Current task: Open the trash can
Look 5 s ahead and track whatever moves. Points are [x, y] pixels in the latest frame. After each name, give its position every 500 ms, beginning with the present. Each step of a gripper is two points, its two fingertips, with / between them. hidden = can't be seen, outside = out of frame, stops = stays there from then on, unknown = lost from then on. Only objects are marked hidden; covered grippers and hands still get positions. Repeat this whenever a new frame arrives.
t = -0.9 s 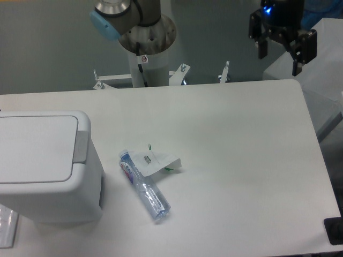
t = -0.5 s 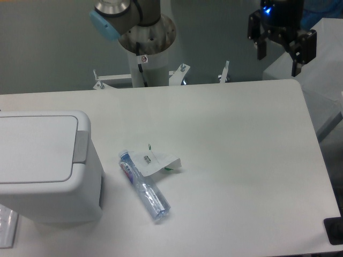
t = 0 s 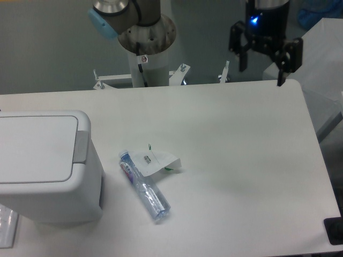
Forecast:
gripper: [279, 84]/[242, 72] [233, 111]/[190, 104] [166, 134]/[123, 129] [131, 157]/[87, 156] [128, 157]/[85, 155] [125, 157]/[83, 155] stops

